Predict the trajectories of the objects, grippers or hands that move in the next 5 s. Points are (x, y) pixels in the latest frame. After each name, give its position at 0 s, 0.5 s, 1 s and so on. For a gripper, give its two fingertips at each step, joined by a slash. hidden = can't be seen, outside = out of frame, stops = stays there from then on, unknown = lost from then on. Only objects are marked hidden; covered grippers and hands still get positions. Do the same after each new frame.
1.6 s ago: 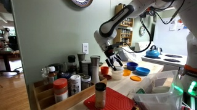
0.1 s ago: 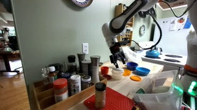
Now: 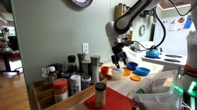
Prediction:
orange round lid: (135, 79) (135, 79) (135, 79) (135, 79) (135, 79) (135, 79) (135, 79) (135, 79) (135, 78) (135, 78) (135, 75)
gripper: (125, 65)/(119, 68) (128, 63)/(121, 67) (129, 64)/(124, 67) (139, 70)/(135, 74) (141, 73)/(137, 77) (139, 75)/(135, 79) (139, 76)/(135, 80) (139, 77)/(135, 81) (139, 77)/(135, 80) (138, 76)/(134, 79) (138, 73)/(134, 76)

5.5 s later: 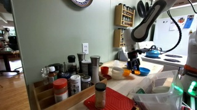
orange round lid: (135, 72) (134, 70) (130, 68) (128, 69) (127, 70) stops
gripper: (138, 71)/(134, 74) (137, 69)/(132, 72) (133, 67)/(128, 69) (131, 69)/(127, 71) (130, 69)/(126, 71) stops

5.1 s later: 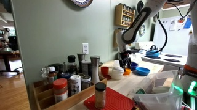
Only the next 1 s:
gripper: (129, 69)/(125, 72) (129, 68)/(124, 71) (130, 62)/(125, 65)

